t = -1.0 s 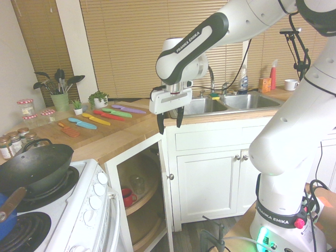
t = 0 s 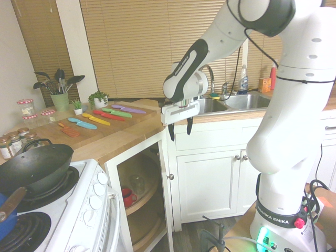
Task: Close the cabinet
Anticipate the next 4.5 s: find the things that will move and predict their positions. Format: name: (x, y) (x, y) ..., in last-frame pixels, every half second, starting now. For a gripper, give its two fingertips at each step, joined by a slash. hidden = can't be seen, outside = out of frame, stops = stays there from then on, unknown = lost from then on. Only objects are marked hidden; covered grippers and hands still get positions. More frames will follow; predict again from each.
white cabinet door: (166, 201) (166, 201) (166, 201) (166, 201) (166, 201) (166, 201) (166, 201) (162, 200) (156, 199) (150, 198)
robot gripper: (173, 141)/(188, 135) (174, 156)/(189, 151) (173, 167)/(187, 160) (178, 167)/(189, 161) (181, 165)/(186, 162) (183, 161)/(185, 160) (174, 162)/(176, 160) (164, 161)/(166, 160) (153, 161)/(156, 159) (143, 161)/(145, 159)

